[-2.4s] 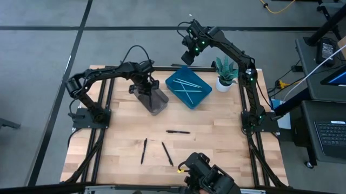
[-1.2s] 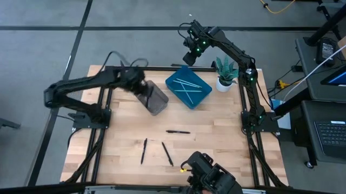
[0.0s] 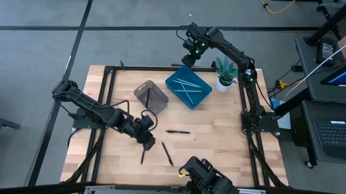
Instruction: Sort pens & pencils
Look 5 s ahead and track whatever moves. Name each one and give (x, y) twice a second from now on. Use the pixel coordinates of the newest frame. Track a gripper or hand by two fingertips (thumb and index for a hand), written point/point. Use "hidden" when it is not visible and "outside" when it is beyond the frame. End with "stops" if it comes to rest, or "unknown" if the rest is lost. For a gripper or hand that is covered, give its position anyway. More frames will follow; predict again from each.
black pen: (144, 151) (144, 151) (144, 151) (144, 151) (144, 151) (144, 151) (143, 151) (143, 151) (145, 148) (138, 136) (142, 123)
robot's left gripper: (153, 137)/(155, 140) (143, 145)/(147, 145) (141, 146)/(144, 146) (143, 149)/(146, 149) (143, 150)/(147, 151) (142, 151)/(146, 151) (144, 150)/(144, 151) (144, 150)/(145, 150) (145, 148)/(146, 148) (139, 135)/(139, 135) (140, 107)/(140, 107)

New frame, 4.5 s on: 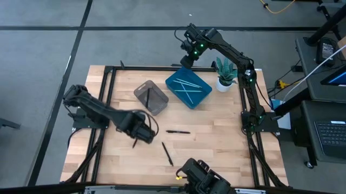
black pen: (138, 136) (142, 123) (146, 110) (150, 97) (150, 97) (151, 98) (151, 98) stops
human hand on the right: outside outside outside outside outside outside outside outside (209, 187)/(213, 183) (210, 186)/(215, 181) (214, 181)/(218, 176)
robot's left gripper: (139, 135)/(139, 135) (140, 107)/(140, 107) (148, 99)/(149, 99) (151, 96)/(152, 96) (152, 96)/(153, 96) (152, 95)/(153, 95) (151, 94)/(153, 94) (146, 91)/(148, 92) (144, 118)/(145, 120) (147, 141)/(146, 144) (159, 140)/(157, 142)
robot's right gripper: (184, 65)/(185, 63) (184, 65)/(185, 64) (186, 68)/(187, 66) (186, 68)/(187, 66) (186, 68)/(187, 67) (186, 68)/(187, 67) (187, 68)/(188, 67) (186, 68)/(187, 66) (191, 62)/(192, 61) (195, 58)/(197, 57) (197, 56)/(199, 55)

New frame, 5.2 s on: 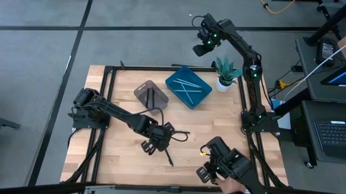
black pen: (168, 154) (168, 154) (168, 154) (168, 154) (169, 153) (169, 152) (169, 151) (170, 148) (172, 142) (174, 124) (172, 108)
robot's left gripper: (166, 141)/(163, 143) (168, 148)/(165, 150) (168, 150)/(166, 152) (167, 151)/(165, 152) (167, 152)/(165, 154) (167, 153)/(166, 153) (167, 149)/(166, 150) (170, 148)/(169, 148) (169, 141)/(169, 141) (171, 128)/(171, 129) (171, 112)/(171, 112)

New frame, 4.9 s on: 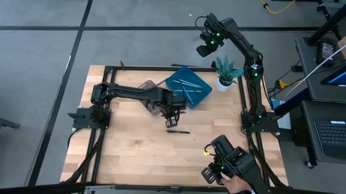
black pen: (174, 110) (164, 102) (156, 99) (149, 101) (151, 99) (152, 98) (154, 98) (156, 99) stops
robot's left gripper: (172, 115)/(172, 115) (162, 103)/(162, 103) (153, 98)/(153, 99) (150, 101)/(150, 101) (151, 99)/(152, 99) (152, 98)/(152, 98) (154, 98)/(154, 98) (153, 100)/(154, 100) (153, 96)/(155, 96) (157, 101)/(160, 101) (163, 132)/(165, 134)

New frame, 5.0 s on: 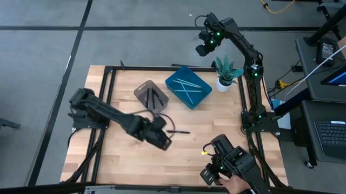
black pen: (178, 132) (178, 132) (178, 132) (178, 132) (178, 132) (178, 132) (179, 132) (179, 132) (175, 132) (168, 123) (159, 110)
robot's left gripper: (163, 132)/(165, 134) (170, 129)/(170, 132) (175, 130)/(175, 132) (175, 132)/(175, 135) (175, 131)/(176, 133) (176, 132)/(176, 134) (175, 134)/(176, 135) (176, 134)/(176, 135) (173, 133)/(173, 133) (162, 124)/(162, 125) (156, 108)/(157, 108)

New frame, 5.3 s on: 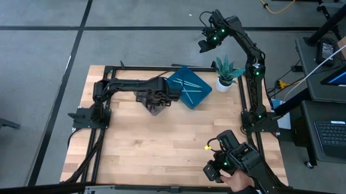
robot's left gripper: (151, 103)/(152, 103) (150, 99)/(151, 99) (152, 102)/(153, 102) (151, 101)/(154, 101) (153, 84)/(157, 85) (148, 74)/(152, 77) (156, 103)/(159, 106) (147, 118)/(150, 122) (133, 107)/(135, 110) (127, 92)/(130, 95) (125, 83)/(127, 84)
robot's right gripper: (200, 52)/(201, 52) (200, 53)/(201, 52) (200, 53)/(201, 53) (200, 53)/(202, 53) (192, 55)/(193, 55) (195, 55)/(194, 54) (223, 101)/(222, 99) (225, 125)/(224, 121) (258, 110)/(255, 107) (254, 92)/(253, 89) (261, 75)/(260, 73)

